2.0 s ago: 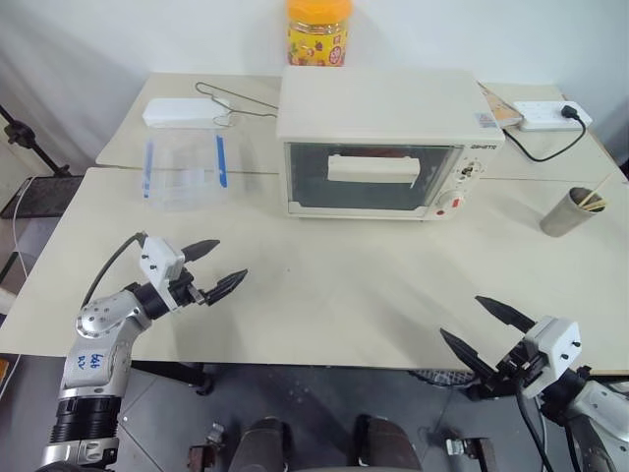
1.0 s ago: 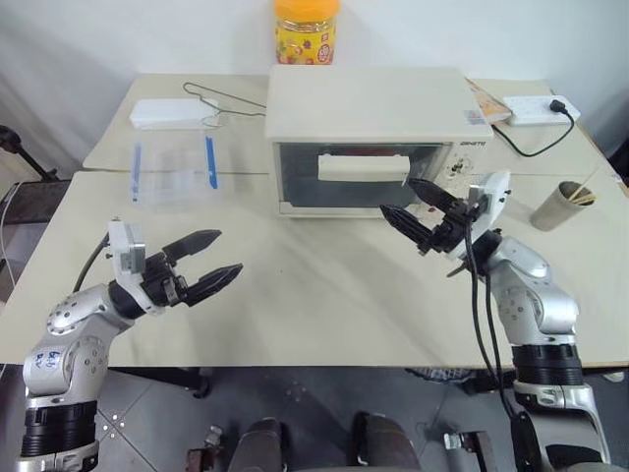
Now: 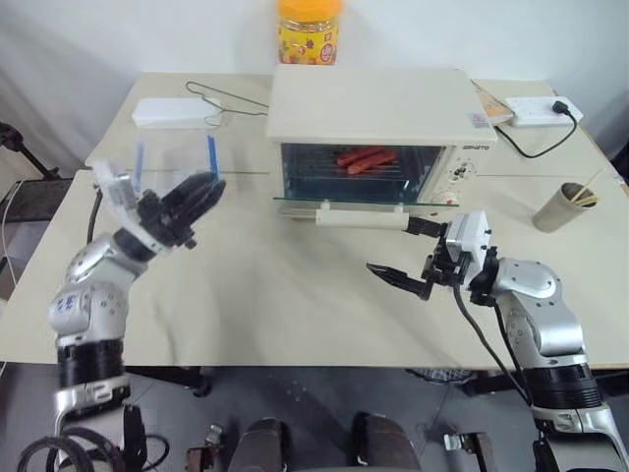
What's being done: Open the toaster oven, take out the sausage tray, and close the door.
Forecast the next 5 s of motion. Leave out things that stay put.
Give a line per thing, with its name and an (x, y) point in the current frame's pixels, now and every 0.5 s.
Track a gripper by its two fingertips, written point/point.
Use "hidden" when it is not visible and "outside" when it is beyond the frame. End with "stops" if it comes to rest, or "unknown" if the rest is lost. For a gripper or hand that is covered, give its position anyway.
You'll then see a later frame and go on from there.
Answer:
glass oven door with white handle: (362, 207) (364, 213) (364, 241) (358, 255) (350, 252) (342, 253) (341, 253) (341, 253) (337, 253) (340, 251) (343, 249)
metal baking tray: (349, 158) (350, 158) (358, 159) (356, 159) (350, 157) (339, 157) (339, 157) (340, 157) (336, 155) (343, 179) (350, 202)
red sausage: (360, 154) (361, 154) (368, 155) (366, 155) (360, 154) (349, 153) (349, 153) (350, 153) (345, 152) (354, 178) (363, 203)
red sausage: (371, 161) (372, 161) (379, 162) (377, 162) (374, 160) (362, 159) (362, 159) (365, 158) (360, 156) (369, 182) (378, 208)
left gripper: (215, 173)/(225, 181) (284, 187)/(289, 190) (312, 213)/(313, 216) (314, 249)/(314, 252) (243, 232)/(266, 262) (246, 229)/(271, 260) (253, 225)/(276, 256) (266, 216)/(288, 248) (277, 166)/(300, 195) (274, 178)/(293, 201) (271, 191)/(287, 207)
right gripper: (387, 220)/(366, 265) (388, 224)/(364, 268) (442, 276)/(414, 314) (438, 209)/(404, 254) (334, 162)/(316, 207) (337, 157)/(329, 192) (324, 170)/(323, 180) (330, 169)/(330, 176) (326, 168)/(327, 174) (332, 197)/(334, 203) (338, 225)/(341, 232)

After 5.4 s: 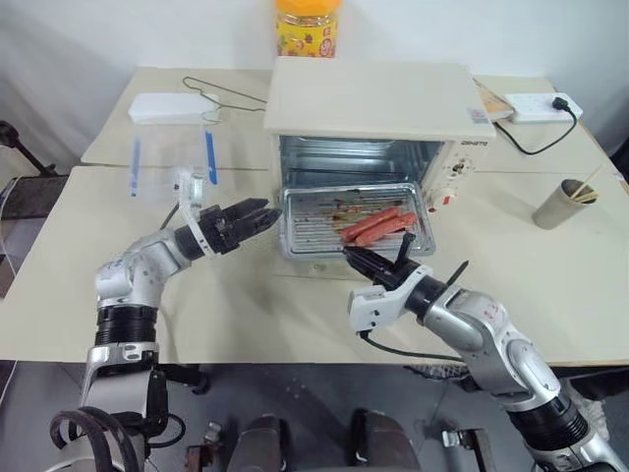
glass oven door with white handle: (346, 248) (348, 248) (349, 249) (348, 249) (355, 252) (357, 253) (361, 224) (374, 179) (369, 179) (375, 180) (380, 181)
metal baking tray: (356, 221) (342, 225) (329, 229) (284, 243) (207, 265) (174, 255) (173, 250) (200, 252) (289, 264) (355, 286) (363, 287)
red sausage: (370, 223) (358, 226) (347, 229) (309, 241) (240, 255) (195, 240) (192, 234) (223, 240) (308, 265) (369, 299) (375, 299)
red sausage: (385, 229) (376, 228) (366, 230) (326, 241) (262, 252) (222, 232) (221, 227) (253, 242) (327, 271) (387, 314) (394, 313)
left gripper: (268, 201)/(282, 211) (279, 212)/(280, 217) (283, 223)/(281, 228) (250, 243)/(248, 250) (178, 276)/(179, 284) (149, 275)/(151, 282) (150, 269)/(152, 277) (169, 263)/(170, 270) (253, 259)/(250, 265) (323, 272)/(319, 276) (338, 271)/(332, 275)
right gripper: (343, 248)/(346, 255) (338, 250)/(340, 261) (334, 251)/(334, 268) (354, 265)/(350, 293) (422, 281)/(421, 288) (424, 281)/(424, 284) (433, 238)/(433, 242) (445, 206)/(438, 223) (490, 258)/(469, 302) (519, 298)/(491, 344) (514, 302)/(488, 348)

